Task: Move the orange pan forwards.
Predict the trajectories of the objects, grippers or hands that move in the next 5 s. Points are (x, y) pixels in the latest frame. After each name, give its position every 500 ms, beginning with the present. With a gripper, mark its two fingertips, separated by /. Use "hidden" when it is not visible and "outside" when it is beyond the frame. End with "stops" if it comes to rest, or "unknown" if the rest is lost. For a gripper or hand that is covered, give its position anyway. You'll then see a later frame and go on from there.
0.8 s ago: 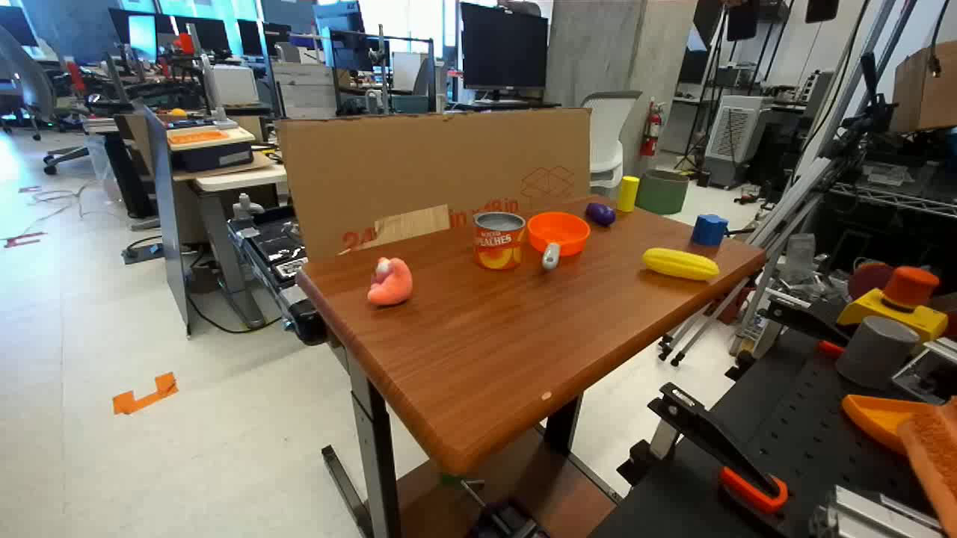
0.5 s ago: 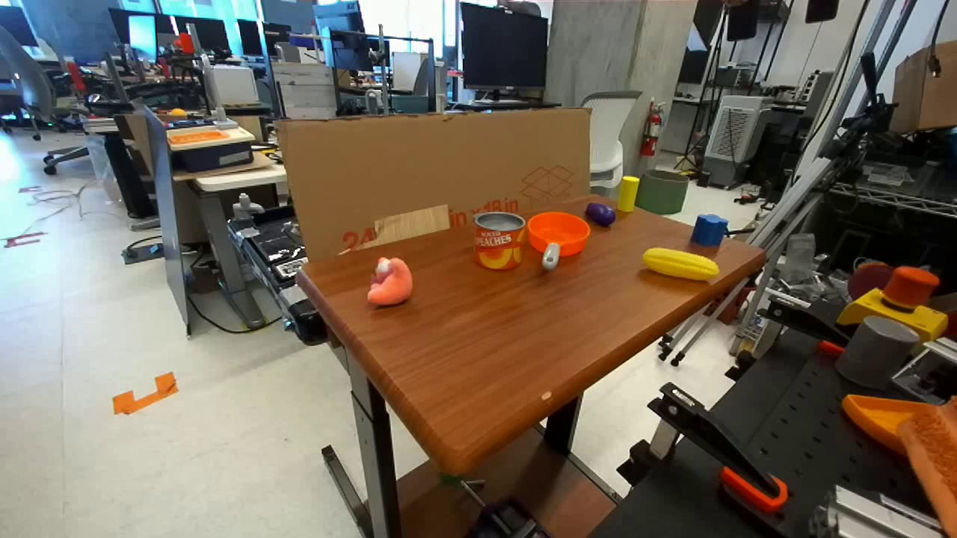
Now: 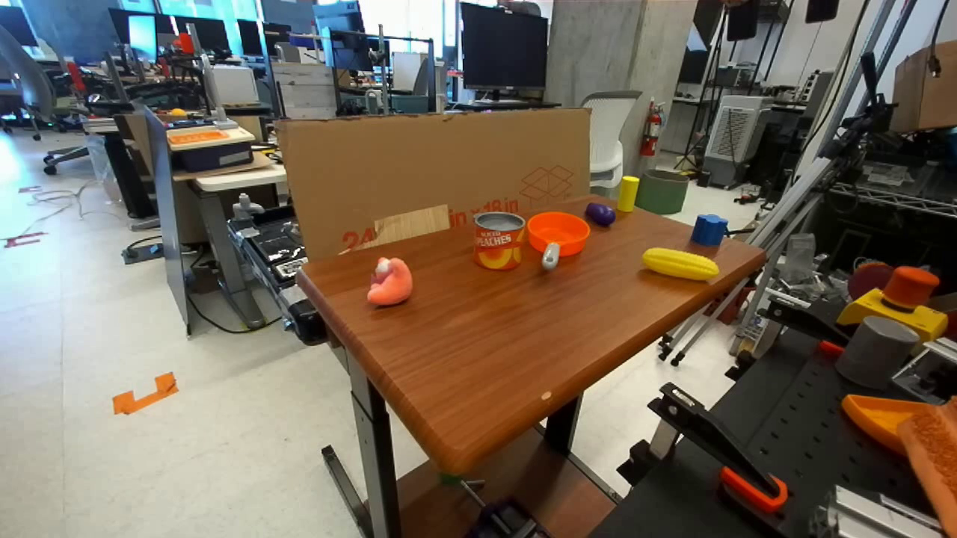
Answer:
can of peaches: (499, 241) (499, 241) (499, 241) (499, 241) (499, 241) (499, 241) (499, 241) (498, 240) (468, 230) stops
gripper: (819, 20)/(746, 39) (818, 22)/(745, 39) (732, 50)/(672, 55) (662, 101)/(608, 103) (616, 161)/(566, 168) (601, 198)/(555, 208) (596, 216)/(553, 228) (584, 232)/(567, 237) (576, 227)/(573, 227) (597, 228)/(595, 230) (598, 212)/(597, 214)

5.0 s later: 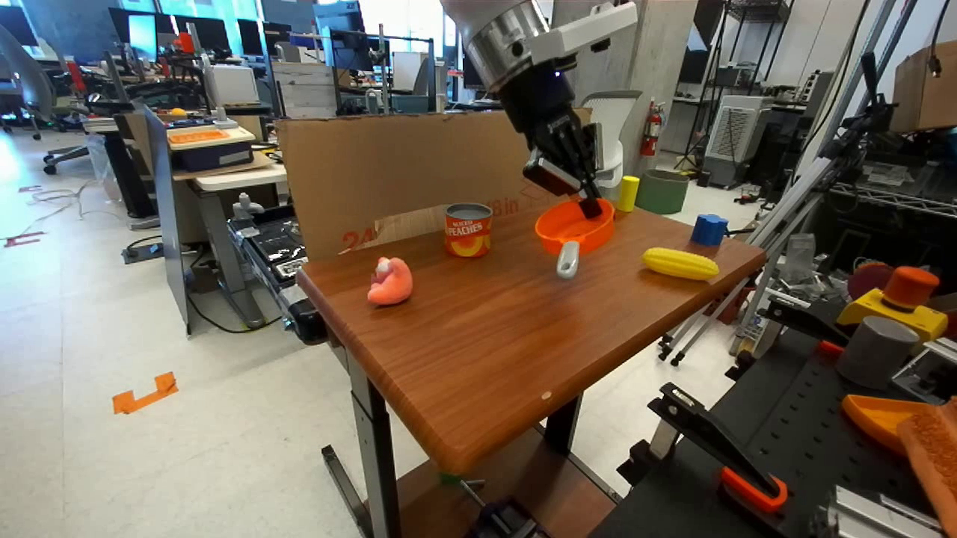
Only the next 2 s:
orange pan with grey handle: (574, 232) (543, 278) (553, 295) (562, 310) (556, 321)
gripper: (598, 212)/(597, 214) (561, 266)/(559, 268) (565, 272)/(561, 276) (595, 280)/(577, 309) (593, 233)/(566, 271)

